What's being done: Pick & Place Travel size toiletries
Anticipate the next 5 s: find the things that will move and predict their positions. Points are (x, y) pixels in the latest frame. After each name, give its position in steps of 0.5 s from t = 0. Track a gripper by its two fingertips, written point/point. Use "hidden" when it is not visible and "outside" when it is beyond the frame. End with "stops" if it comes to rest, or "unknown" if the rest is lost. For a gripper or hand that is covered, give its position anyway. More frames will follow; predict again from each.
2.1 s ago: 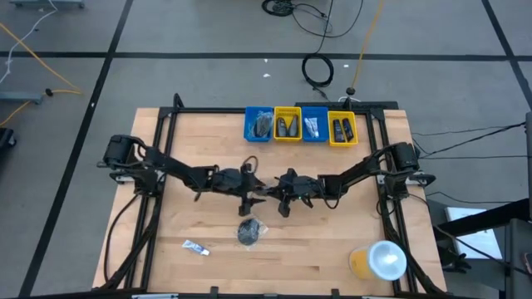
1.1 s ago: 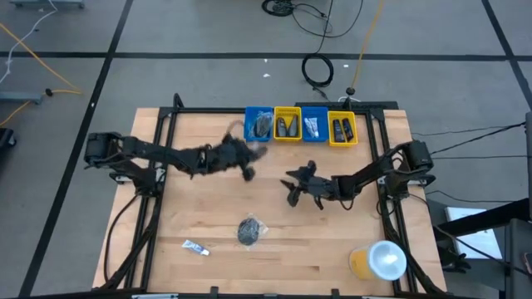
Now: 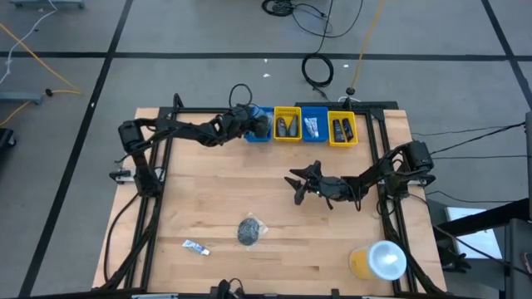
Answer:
robot's left gripper: (258, 117)/(262, 118) (251, 113)/(260, 118) (248, 118)/(250, 120) (255, 115)/(255, 115) (258, 121)/(260, 122) (250, 115)/(258, 121) (257, 114)/(258, 115) (263, 124)/(263, 125) (263, 123)/(264, 124) (241, 151)/(241, 152) (205, 225)/(204, 228)

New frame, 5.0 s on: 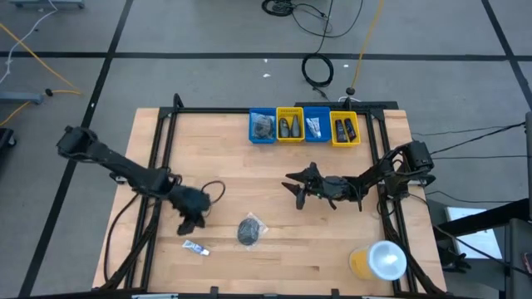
small toothpaste tube: (195, 248) (195, 248) (199, 244) (232, 206) (249, 190) (256, 191) (261, 191) (283, 169) (313, 137) (315, 132) (318, 127)
robot's left gripper: (205, 225)/(204, 228) (195, 237)/(192, 248) (202, 243)/(200, 249) (239, 201)/(239, 203) (255, 184)/(256, 186) (261, 191)/(261, 193) (263, 193)/(262, 197) (244, 181)/(248, 195) (240, 177)/(246, 188) stops
robot's right gripper: (282, 182)/(285, 175) (281, 178)/(284, 172) (281, 179)/(284, 172) (271, 196)/(273, 187) (268, 194)/(271, 183) (261, 196)/(264, 187) (263, 193)/(264, 190) (288, 168)/(290, 165) (320, 129)/(324, 127) (319, 120)/(322, 119) (318, 120)/(325, 118)

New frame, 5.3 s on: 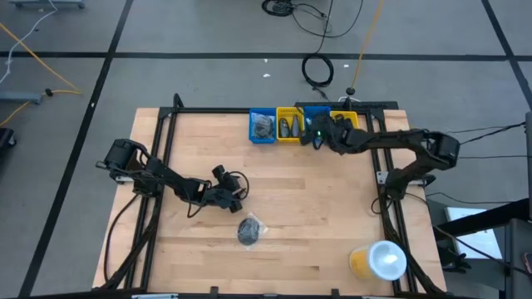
bagged gray round pad: (249, 232) (249, 232) (249, 232) (252, 233) (256, 229) (254, 215) (254, 203) (258, 193) stops
robot's left gripper: (240, 177)/(246, 188) (242, 181)/(246, 192) (240, 198)/(240, 210) (242, 219)/(240, 231) (251, 215)/(250, 227) (253, 203)/(253, 216) (246, 201)/(243, 214) (249, 190)/(250, 202) (252, 194)/(252, 204) (253, 196)/(253, 197) (255, 197)/(255, 198)
robot's right gripper: (308, 122)/(317, 118) (278, 177)/(281, 169) (264, 225)/(261, 214) (268, 238)/(258, 226) (269, 238)/(260, 230) (261, 221)/(260, 219) (258, 202)/(258, 202) (258, 193)/(258, 193) (258, 203)/(258, 201) (264, 215)/(263, 209) (266, 203)/(264, 190)

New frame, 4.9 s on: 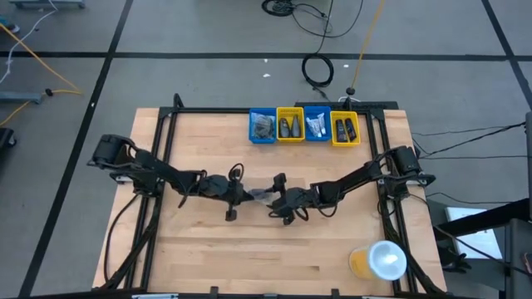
bagged gray round pad: (260, 196) (259, 194) (261, 172) (262, 152) (262, 132) (264, 125) stops
robot's left gripper: (254, 198)/(254, 198) (256, 194)/(256, 195) (238, 176)/(240, 185) (234, 174)/(238, 182) stops
robot's right gripper: (265, 204)/(263, 191) (264, 195)/(264, 191) (265, 173)/(266, 172) (266, 124)/(266, 123) (265, 120)/(267, 120) (262, 127)/(269, 124) (270, 127)/(272, 125) (265, 122)/(265, 122) (265, 129)/(269, 127) (267, 129)/(272, 125) (267, 154)/(267, 153)

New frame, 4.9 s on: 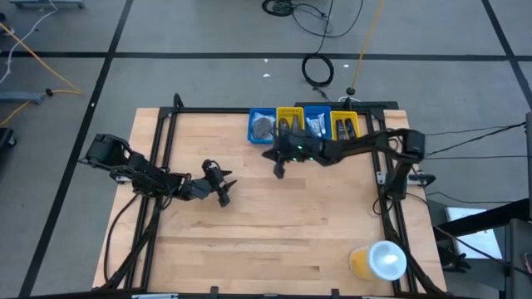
robot's left gripper: (233, 173)/(238, 181) (234, 172)/(238, 180) (236, 168)/(240, 176) (238, 160)/(241, 168) (226, 150)/(230, 158) (217, 156)/(218, 162) (207, 164)/(207, 164) (209, 173)/(209, 175) stops
robot's right gripper: (261, 151)/(261, 151) (308, 156)/(308, 156) (327, 168)/(327, 168) (331, 183)/(331, 183) (333, 185)/(333, 185) stops

